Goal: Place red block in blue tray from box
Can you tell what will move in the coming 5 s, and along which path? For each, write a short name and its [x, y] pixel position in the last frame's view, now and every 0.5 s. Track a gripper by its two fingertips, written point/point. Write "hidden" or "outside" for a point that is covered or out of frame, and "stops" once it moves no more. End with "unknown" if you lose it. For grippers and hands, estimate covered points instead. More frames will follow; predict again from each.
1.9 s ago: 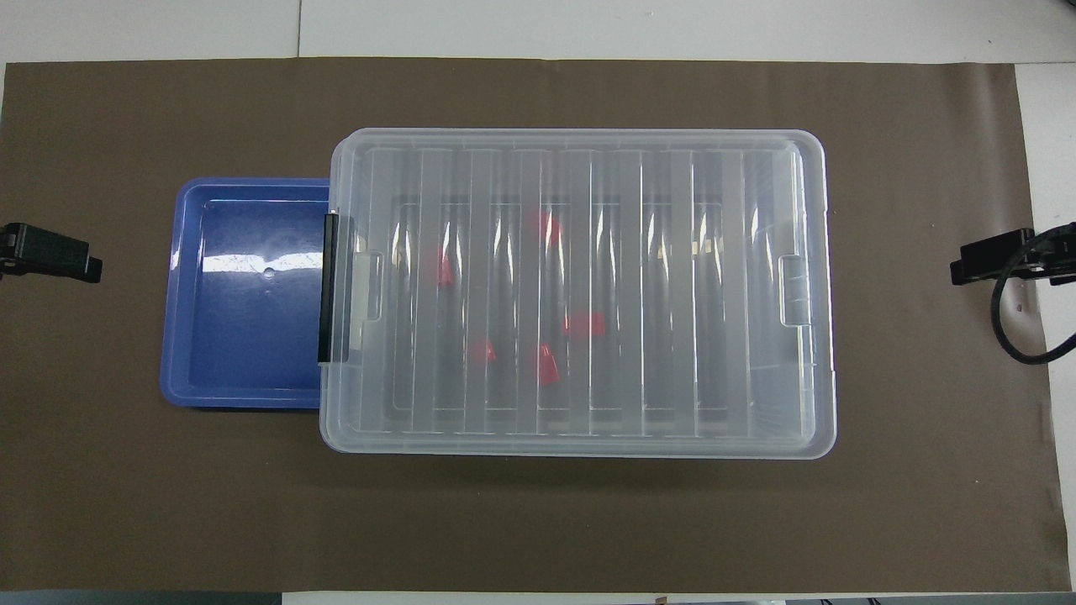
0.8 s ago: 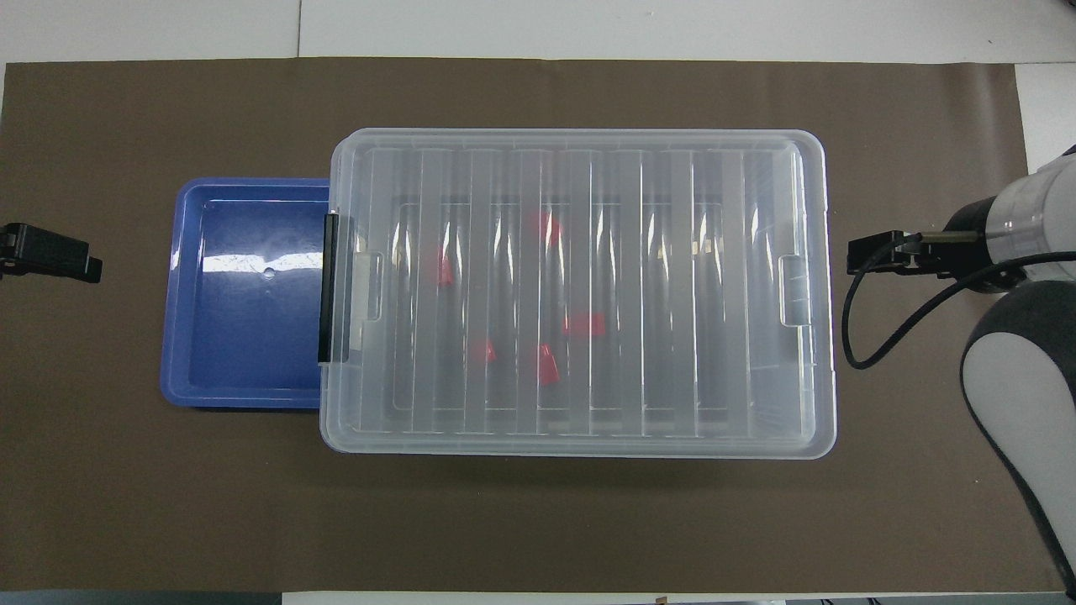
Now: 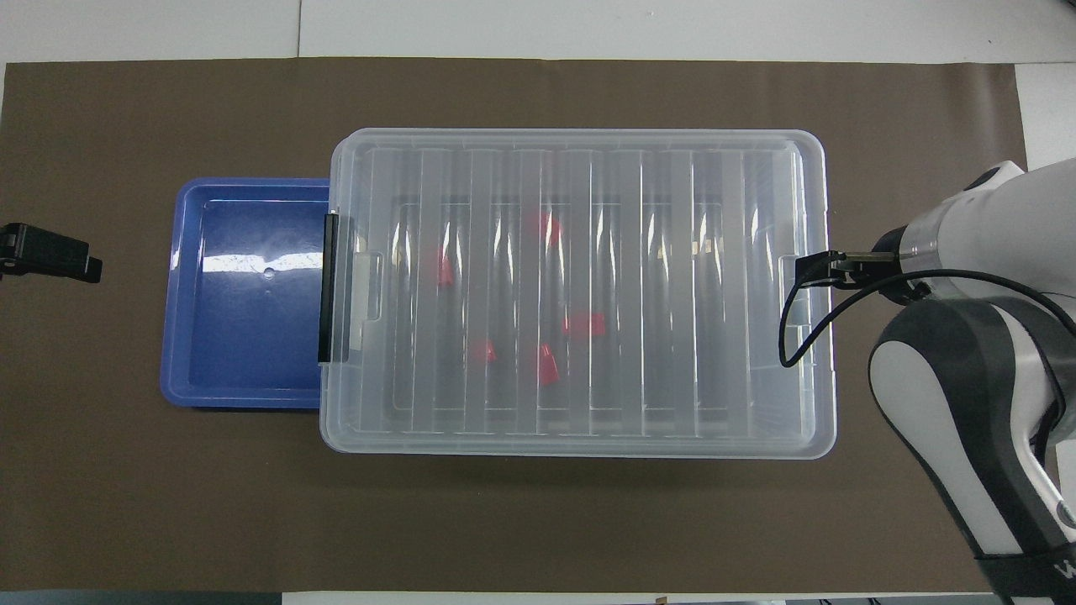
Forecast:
clear plastic lid: [578, 291] [578, 291] [585, 291] [614, 291] [637, 291] [684, 292] [704, 292] [727, 292] [755, 292] stops
robot's left gripper: [83, 268]/outside [83, 268]/outside [85, 268]/outside [86, 268]/outside [91, 268]/outside [117, 269]/[24, 264] [117, 265]/[24, 259] [241, 256]/[153, 252] [381, 258]/[304, 260] [448, 255]/[385, 259] [461, 259]/[403, 264]
robot's right gripper: [879, 283]/[805, 278] [872, 289]/[801, 284] [886, 290]/[816, 285] [917, 287]/[847, 286] [938, 286]/[868, 287] [982, 289]/[912, 292] [1002, 290]/[932, 297] [1026, 290]/[956, 300] [1057, 291]/[986, 305] [1060, 288]/[988, 302] [1059, 263]/[981, 280]

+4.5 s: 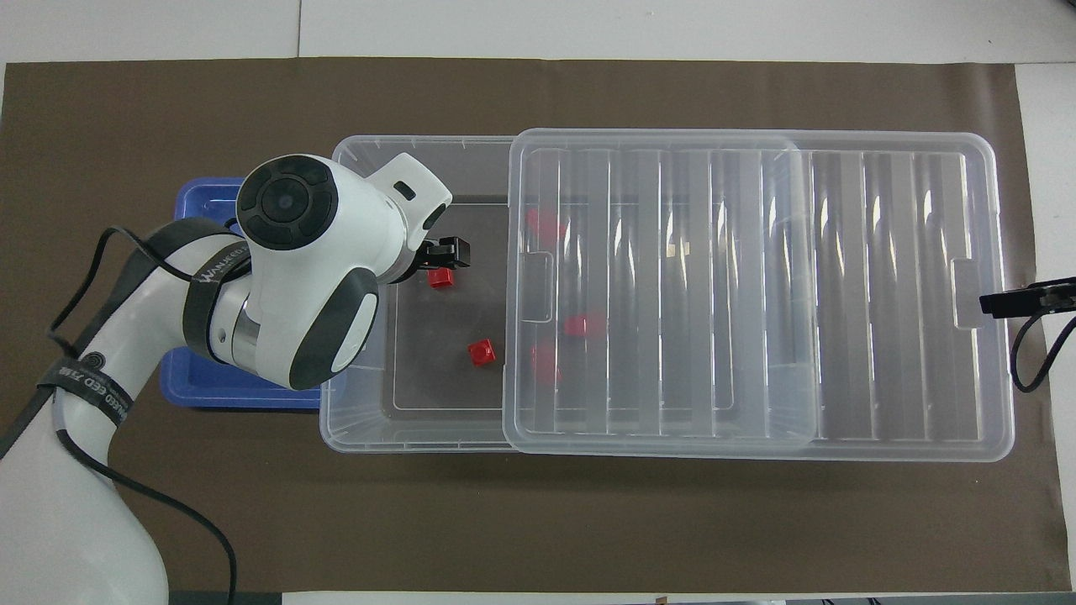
clear plastic lid: [757, 292] [757, 292] [757, 292] [757, 292] [757, 292] [757, 292] [755, 292] [748, 292] [740, 291] [700, 290] [650, 289]
red block: [439, 267] [443, 266] [448, 265] [452, 264] [418, 250] [332, 250] [240, 246] [250, 255] [261, 264] stops
robot's left gripper: [448, 255]/[385, 258] [461, 259]/[404, 264] [467, 264]/[417, 271] [458, 258]/[437, 263] [435, 244]/[410, 250] [335, 251]/[307, 252] [230, 252]/[203, 251] [249, 266]/[226, 265] [269, 270]/[247, 269] [279, 265]/[229, 263] [236, 245]/[165, 243]
robot's right gripper: [1060, 288]/[988, 302] [1059, 263]/[981, 279] [1051, 282]/[959, 291] [1049, 282]/[957, 287] [1047, 283]/[955, 288] [1042, 276]/[995, 283] [1055, 278]/[1054, 278] [1029, 283]/[1028, 284] [994, 280]/[993, 280] [949, 273]/[949, 273] [890, 274]/[889, 274]

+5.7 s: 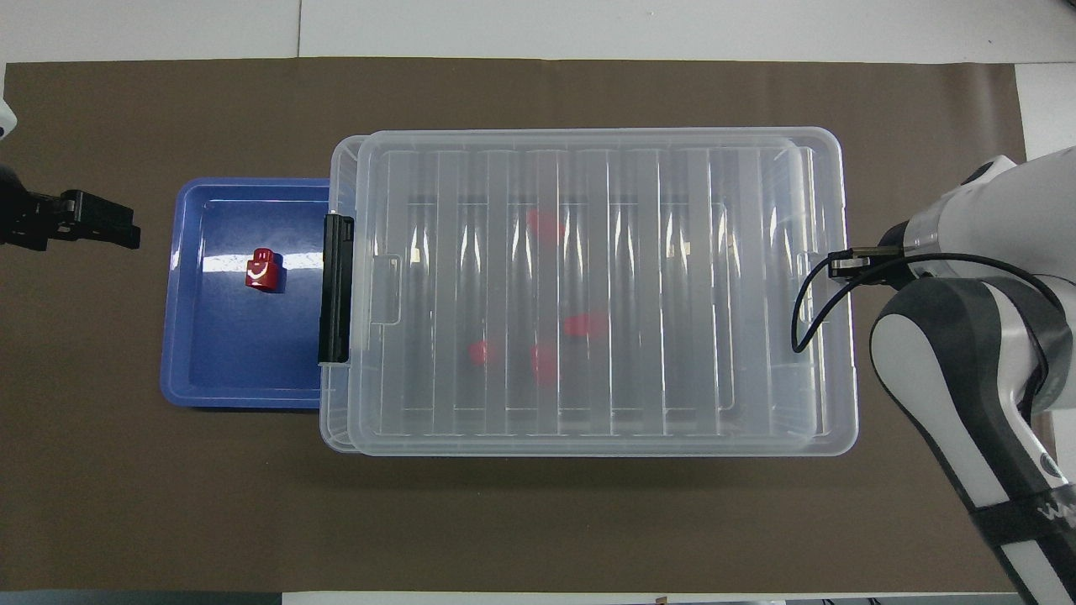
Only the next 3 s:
clear plastic lid: [600, 289] [580, 291] stops
robot's left gripper: [124, 234]/[35, 237] [81, 252]/outside stops
robot's right gripper: [846, 276]/[846, 276] [830, 278]/[829, 278] [828, 279]/[827, 279] [876, 275]/[875, 275] [1003, 292]/[994, 292] [1068, 273]/[985, 269] [1074, 267]/[982, 262]

